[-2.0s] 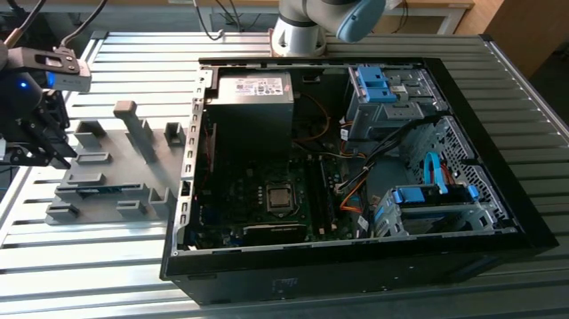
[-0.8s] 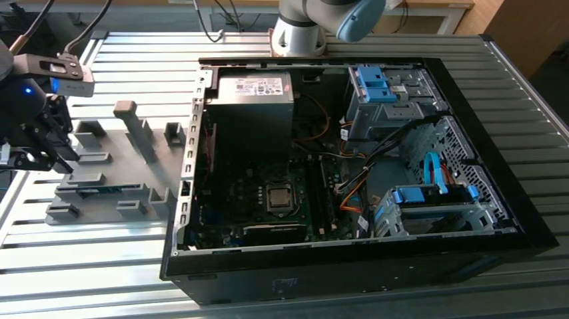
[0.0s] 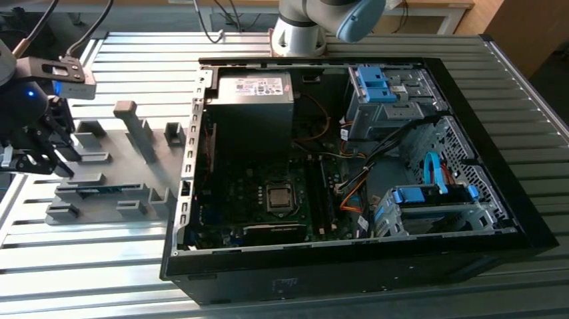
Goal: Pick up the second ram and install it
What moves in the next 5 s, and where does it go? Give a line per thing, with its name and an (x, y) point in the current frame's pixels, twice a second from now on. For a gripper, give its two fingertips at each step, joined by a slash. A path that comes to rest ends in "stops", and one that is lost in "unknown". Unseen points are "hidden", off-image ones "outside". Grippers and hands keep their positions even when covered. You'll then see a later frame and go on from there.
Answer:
gripper: (75, 160)/(68, 175) (77, 163)/(70, 177) (79, 165)/(72, 179) (80, 167)/(73, 181) (81, 168)/(75, 182) (83, 170)/(76, 183) (84, 171)/(78, 185) (85, 171)/(78, 185) (86, 172)/(79, 186) stops

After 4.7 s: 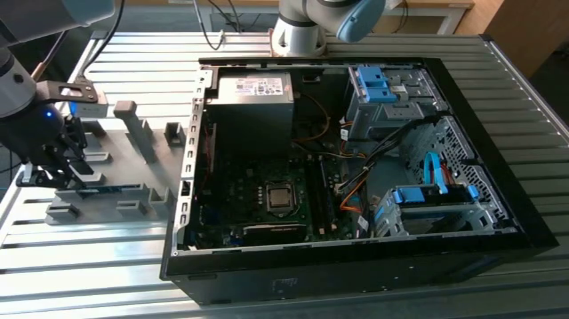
gripper: (87, 174)/(81, 187) (89, 176)/(83, 189) (90, 178)/(84, 191) (91, 180)/(85, 194) (92, 181)/(86, 195) (93, 183)/(87, 196) (93, 184)/(88, 196) (93, 188)/(90, 194) stops

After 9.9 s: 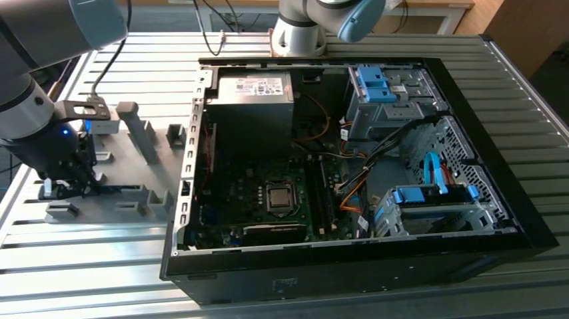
green RAM stick: (100, 191) (99, 191) (99, 190) (98, 189) (98, 189) (96, 187) (95, 186) (94, 185) stops

